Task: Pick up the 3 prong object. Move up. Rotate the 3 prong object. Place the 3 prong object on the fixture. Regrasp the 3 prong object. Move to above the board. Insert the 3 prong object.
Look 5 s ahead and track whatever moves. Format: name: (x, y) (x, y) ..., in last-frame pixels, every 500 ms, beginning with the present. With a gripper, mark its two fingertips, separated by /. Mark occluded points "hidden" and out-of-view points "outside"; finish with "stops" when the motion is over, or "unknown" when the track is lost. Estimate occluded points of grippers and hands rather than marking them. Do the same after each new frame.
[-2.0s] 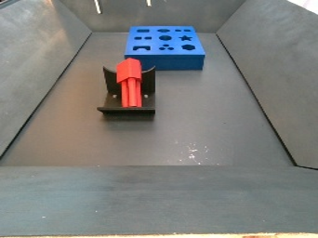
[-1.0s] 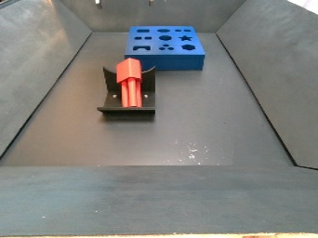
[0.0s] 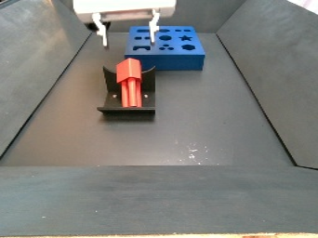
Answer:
red three-prong object: (130, 81) (130, 81) (130, 81) (112, 62) (95, 42) (74, 21) (54, 2) hidden hidden hidden hidden
gripper: (111, 48)/(151, 45) (113, 70)/(150, 67) (113, 81)/(148, 78) (119, 77)/(135, 77) (91, 50)/(111, 51) (60, 14)/(83, 14) outside outside outside outside outside

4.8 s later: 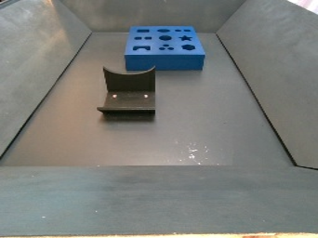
red three-prong object: hidden hidden hidden hidden (172, 2) (171, 9) (169, 18) (168, 26) (167, 28) stops
gripper: outside outside outside outside outside (163, 2)/(175, 3) (162, 11)/(173, 13) (163, 22)/(172, 26) stops

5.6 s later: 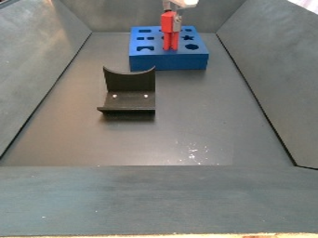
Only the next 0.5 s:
red three-prong object: (170, 31) (169, 39)
gripper: (168, 24)/(174, 28) (167, 32)/(172, 37)

